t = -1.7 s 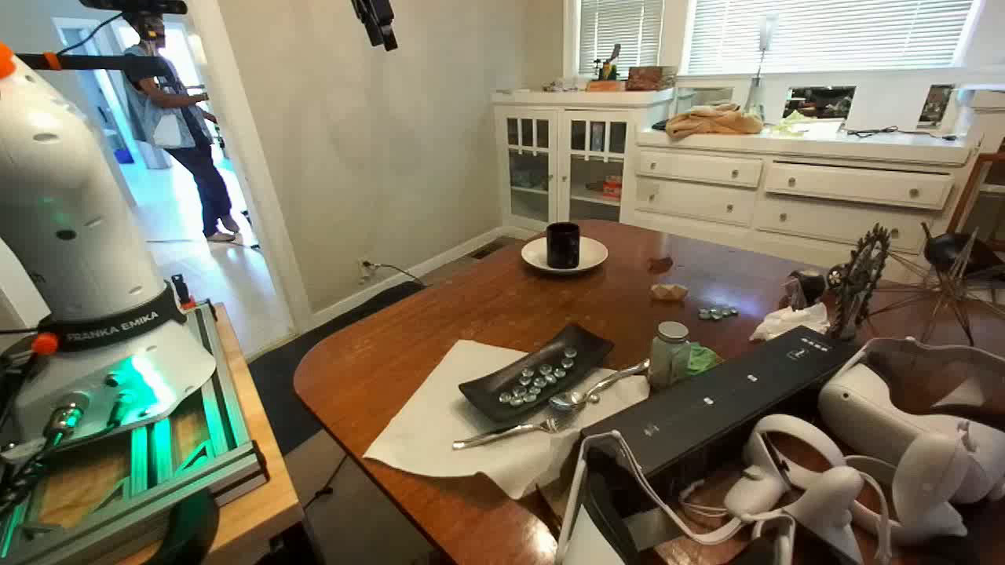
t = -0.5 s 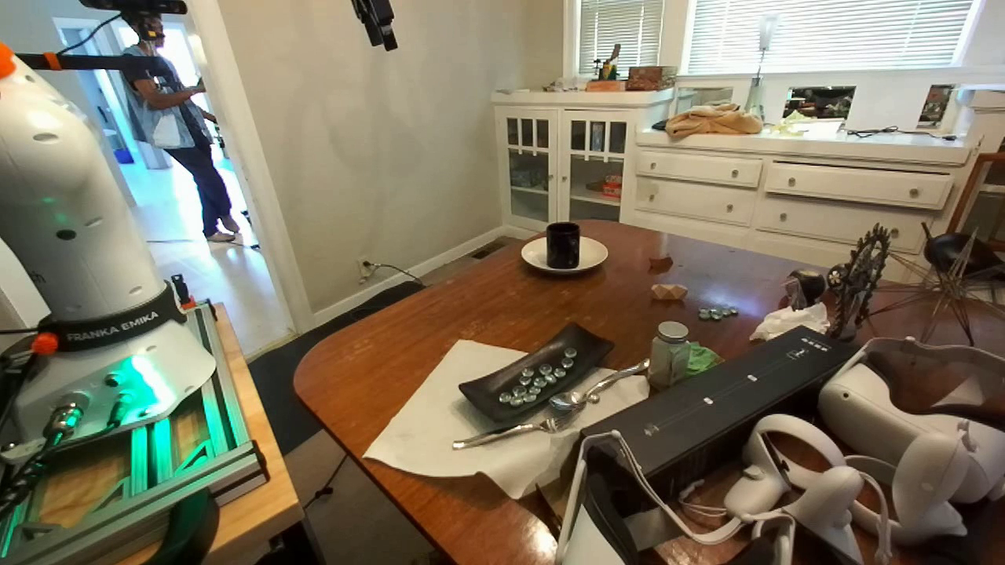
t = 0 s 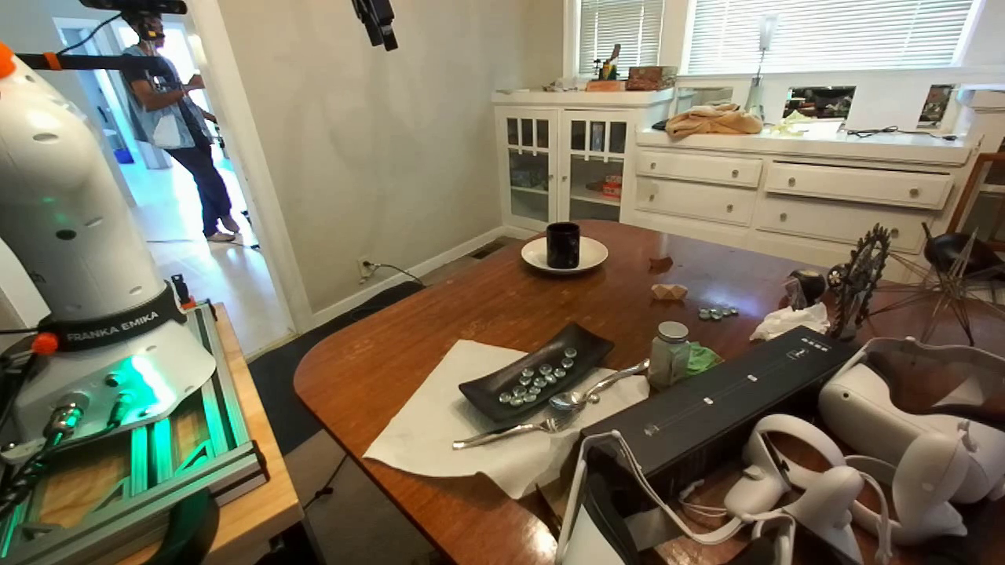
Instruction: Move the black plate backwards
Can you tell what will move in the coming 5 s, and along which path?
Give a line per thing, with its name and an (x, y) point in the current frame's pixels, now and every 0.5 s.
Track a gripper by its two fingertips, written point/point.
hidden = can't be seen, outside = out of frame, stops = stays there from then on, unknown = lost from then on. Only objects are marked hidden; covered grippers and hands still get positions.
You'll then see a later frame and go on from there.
gripper: (394, 49)/(381, 46) (422, 62)/(412, 62) (469, 99)/(466, 109) (507, 152)/(510, 163) (512, 159)/(516, 170) (531, 203)/(538, 216) (560, 268)/(564, 279) (556, 282)/(563, 295) (568, 287)/(577, 304) (568, 300)/(577, 318) (559, 315)/(569, 336)

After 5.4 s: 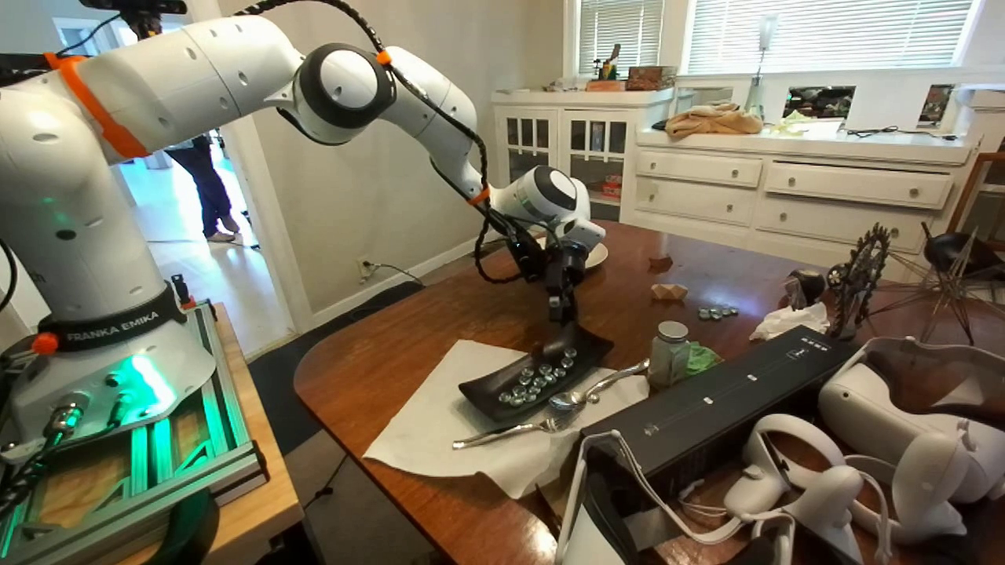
black rectangular plate with glass beads: (537, 375) (533, 379) (531, 379) (532, 368) (539, 350) (552, 299) (568, 257) (577, 259) (577, 273) (574, 289) (570, 296)
gripper: (557, 320)/(568, 342) (563, 333)/(571, 348) (567, 339)/(569, 340) (567, 332)/(568, 334) (569, 315)/(569, 317) (579, 269)/(578, 271) (580, 234)/(580, 237) (580, 235)/(579, 238) (581, 258)/(580, 260) (570, 272)/(569, 274) (563, 273)/(562, 275)

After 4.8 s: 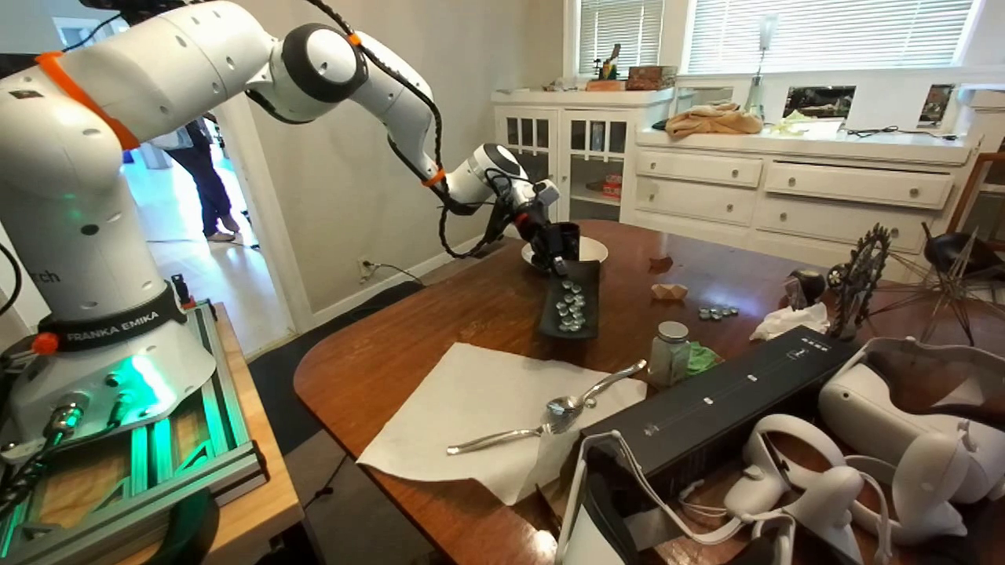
gripper: (565, 274)/(564, 276) (557, 271)/(556, 273) (560, 266)/(559, 268) (559, 264)/(558, 267) (568, 275)/(567, 277) (562, 273)/(560, 275) (549, 275)/(548, 277) (535, 277)/(533, 279) (538, 280)/(536, 282) (544, 270)/(534, 284) (535, 249)/(517, 269)

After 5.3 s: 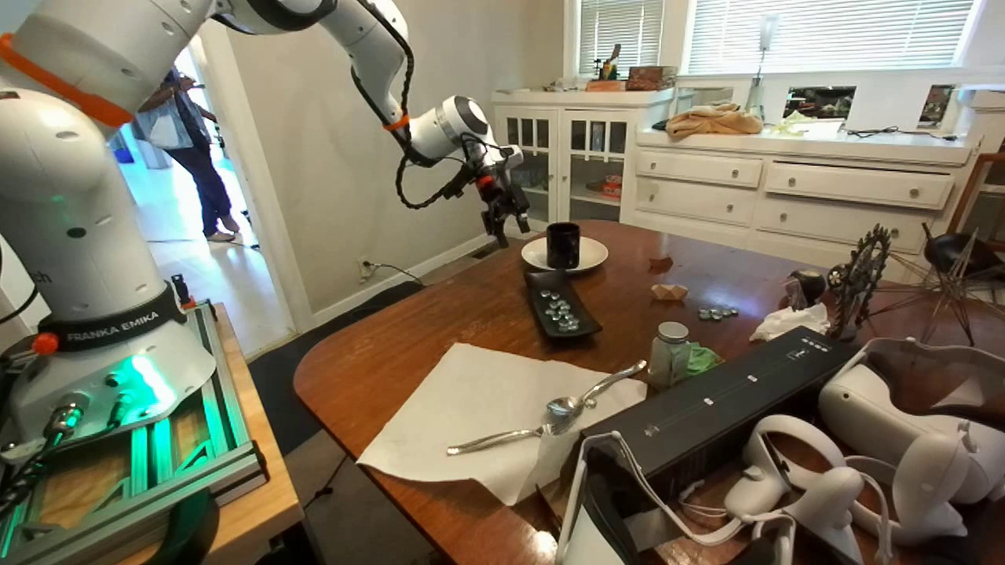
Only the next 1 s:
gripper: (528, 233)/(508, 248) (548, 222)/(527, 227) (549, 267)/(527, 254)

